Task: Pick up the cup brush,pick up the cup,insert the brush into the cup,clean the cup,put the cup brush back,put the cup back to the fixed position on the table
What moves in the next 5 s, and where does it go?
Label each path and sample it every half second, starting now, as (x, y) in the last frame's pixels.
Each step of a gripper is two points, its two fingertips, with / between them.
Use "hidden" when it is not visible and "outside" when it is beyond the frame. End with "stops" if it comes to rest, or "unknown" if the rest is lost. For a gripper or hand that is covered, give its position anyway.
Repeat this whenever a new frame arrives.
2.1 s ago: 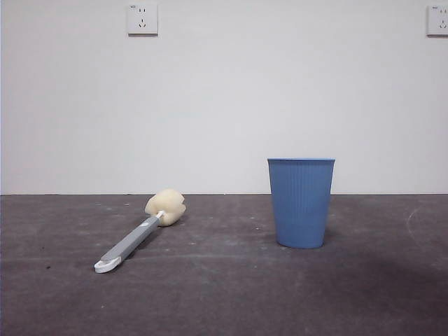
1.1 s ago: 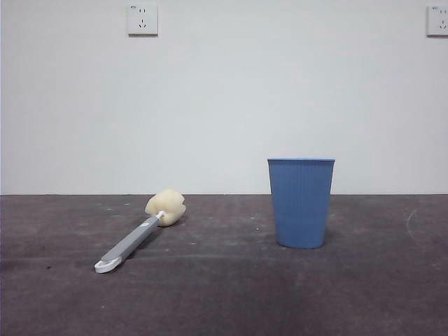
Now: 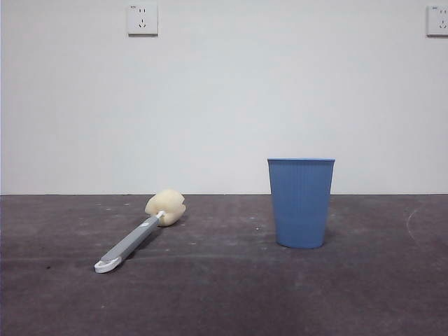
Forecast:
cup brush with grey handle and sponge head: (142, 230) (142, 230) (142, 230) (142, 230) (142, 230) (142, 230) (151, 228) (159, 189) (149, 68) (119, 51) (118, 55)
left gripper: outside outside (38, 95)/(99, 51) (84, 198)/(155, 191) (83, 243)/(158, 245) (97, 254)/(139, 256) (105, 259)/(125, 263) (109, 205)/(129, 211) (89, 80)/(110, 82) (40, 64)/(58, 54) (36, 66)/(55, 57)
right gripper: outside outside outside outside outside outside outside outside (385, 27)/(440, 86) (327, 175)/(385, 205) (284, 208)/(337, 220)

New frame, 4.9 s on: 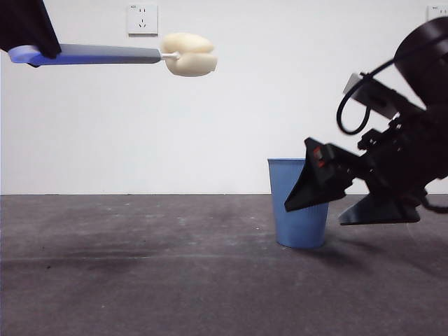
cup brush with grey handle and sponge head: (118, 55) (119, 56) (119, 57) (116, 76) (127, 95) (143, 126) (171, 140) (186, 144) (144, 136) (190, 154) (111, 143)
blue ribbed cup: (301, 202) (301, 202) (301, 193) (322, 149) (359, 135) (356, 134) (321, 141) (307, 155) (302, 155) (306, 154) (300, 152)
left gripper: (36, 66)/(55, 57) (36, 66)/(55, 57) (35, 67)/(53, 58) (9, 81)/(20, 73) outside outside (35, 142)/(45, 139) (98, 147)/(109, 147) outside (91, 164)/(104, 164) outside
right gripper: (286, 207)/(339, 220) (274, 211)/(320, 220) (277, 216)/(316, 221) (310, 179)/(346, 175) (379, 171)/(387, 152) (394, 168)/(384, 142) (361, 174)/(343, 147) (352, 184)/(331, 158) (345, 183)/(325, 156) (350, 182)/(329, 156) (342, 185)/(328, 157)

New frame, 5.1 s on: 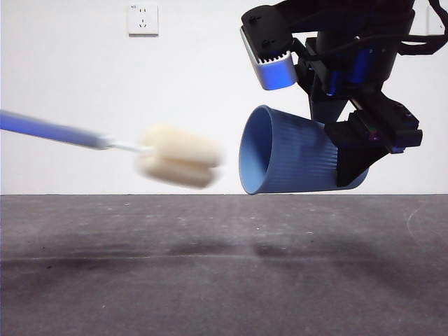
cup brush with grey handle and sponge head: (98, 141) (74, 35) (122, 165) (131, 212) (127, 228) stops
blue ribbed cup: (300, 152) (281, 103) hidden hidden hidden hidden (305, 59) (294, 164) (299, 194) (303, 200) (303, 201)
left gripper: outside outside (76, 211)/(97, 215) (86, 236)/(109, 238) (84, 258)/(105, 259) (63, 224)/(132, 210) (40, 172)/(120, 151) outside outside outside (0, 28)/(10, 7)
right gripper: (341, 186)/(328, 158) (290, 145)/(314, 129) outside outside outside outside outside (276, 194)/(313, 187) (282, 227)/(324, 221) (288, 240)/(340, 234) (328, 132)/(391, 158)

